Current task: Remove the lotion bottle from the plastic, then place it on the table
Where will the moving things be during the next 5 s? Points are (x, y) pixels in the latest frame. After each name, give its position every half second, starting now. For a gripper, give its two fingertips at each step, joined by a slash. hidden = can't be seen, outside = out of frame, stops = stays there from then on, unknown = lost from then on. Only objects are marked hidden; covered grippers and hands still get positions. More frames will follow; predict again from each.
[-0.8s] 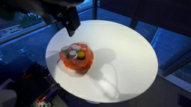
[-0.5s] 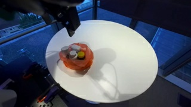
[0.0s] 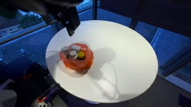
white lotion bottle: (67, 54) (67, 54) (67, 54) (67, 54) (67, 54) (67, 54) (67, 54) (67, 54) (67, 54) (66, 54) (66, 49)
gripper: (71, 36)/(50, 25) (67, 26)/(47, 18) (68, 31)/(52, 24) (74, 40)/(61, 32) (74, 41)/(62, 34) (71, 43)/(58, 36) (70, 47)/(58, 40) (70, 47)/(59, 40) (70, 52)/(61, 44) (67, 53)/(61, 48) (65, 49)/(62, 46)

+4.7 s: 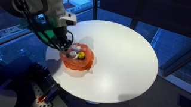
white lotion bottle: (66, 54) (65, 45) (64, 37) (63, 29) (64, 34) (67, 39) (68, 41) stops
gripper: (66, 51)/(62, 48) (65, 45)/(61, 42) (64, 33)/(60, 30) (63, 26)/(59, 24) (65, 31)/(61, 30) (67, 36)/(63, 34) (69, 38)/(63, 35) (71, 34)/(61, 28) (75, 26)/(62, 20) (66, 6)/(52, 1) unknown

